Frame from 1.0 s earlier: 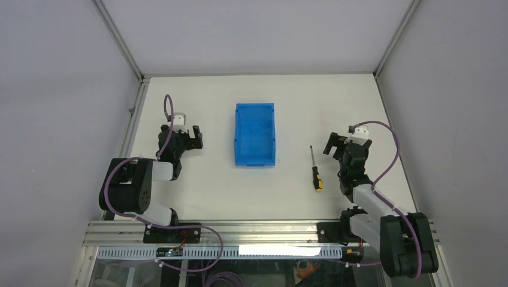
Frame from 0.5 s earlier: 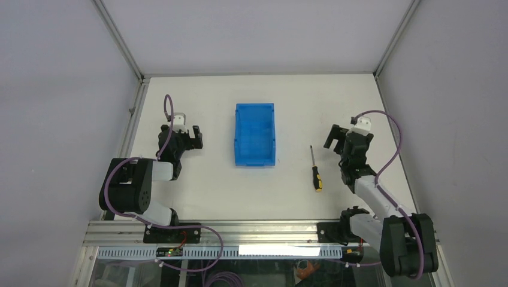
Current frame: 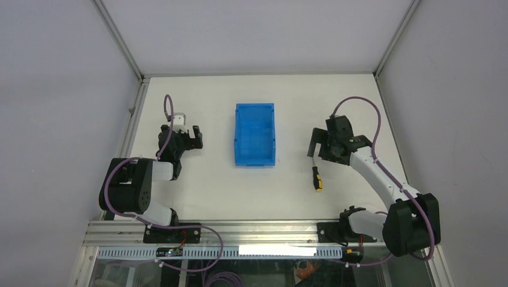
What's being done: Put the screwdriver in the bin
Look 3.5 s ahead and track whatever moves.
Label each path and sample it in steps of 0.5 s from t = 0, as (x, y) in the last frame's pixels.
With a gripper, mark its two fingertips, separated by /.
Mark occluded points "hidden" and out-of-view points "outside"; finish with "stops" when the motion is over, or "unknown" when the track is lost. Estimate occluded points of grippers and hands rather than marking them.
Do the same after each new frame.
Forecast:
screwdriver with black and yellow handle: (315, 169) (315, 168) (315, 153) (274, 134) (257, 139) (255, 142) stops
right gripper: (310, 156)/(345, 163) (308, 175)/(333, 180) (311, 162)/(321, 164) (272, 145)/(279, 144) (259, 147)/(264, 144) (255, 148)/(261, 146) (246, 142)/(271, 135) (309, 124)/(347, 124)

